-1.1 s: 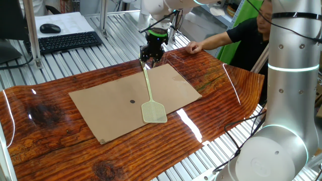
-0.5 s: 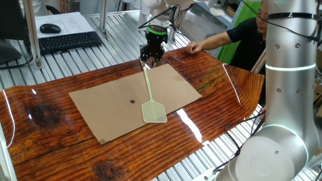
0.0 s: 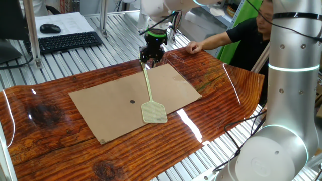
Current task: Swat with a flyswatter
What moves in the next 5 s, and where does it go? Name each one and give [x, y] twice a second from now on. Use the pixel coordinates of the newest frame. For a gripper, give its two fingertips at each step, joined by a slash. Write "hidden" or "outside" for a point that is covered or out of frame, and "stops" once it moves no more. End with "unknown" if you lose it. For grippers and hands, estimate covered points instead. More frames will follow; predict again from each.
pale yellow flyswatter: [151, 97] [151, 97] [151, 97] [151, 97] [151, 97] [155, 96] [153, 92] [148, 85] [144, 84] [141, 86] [138, 89]
gripper: [144, 68]/[151, 68] [141, 71]/[149, 71] [141, 73]/[148, 73] [143, 75]/[150, 74] [144, 75]/[150, 75] [146, 75]/[147, 75] [143, 71]/[145, 71] [142, 64]/[143, 64] [139, 64]/[141, 64] [137, 67]/[139, 67] [135, 67]/[138, 68]

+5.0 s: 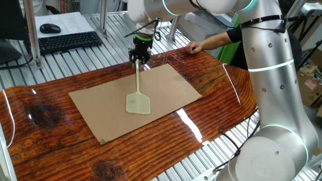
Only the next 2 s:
gripper: [134, 67]/[138, 67] [130, 65]/[140, 67] [133, 64]/[140, 64] [139, 63]/[139, 63] [143, 69]/[143, 69]

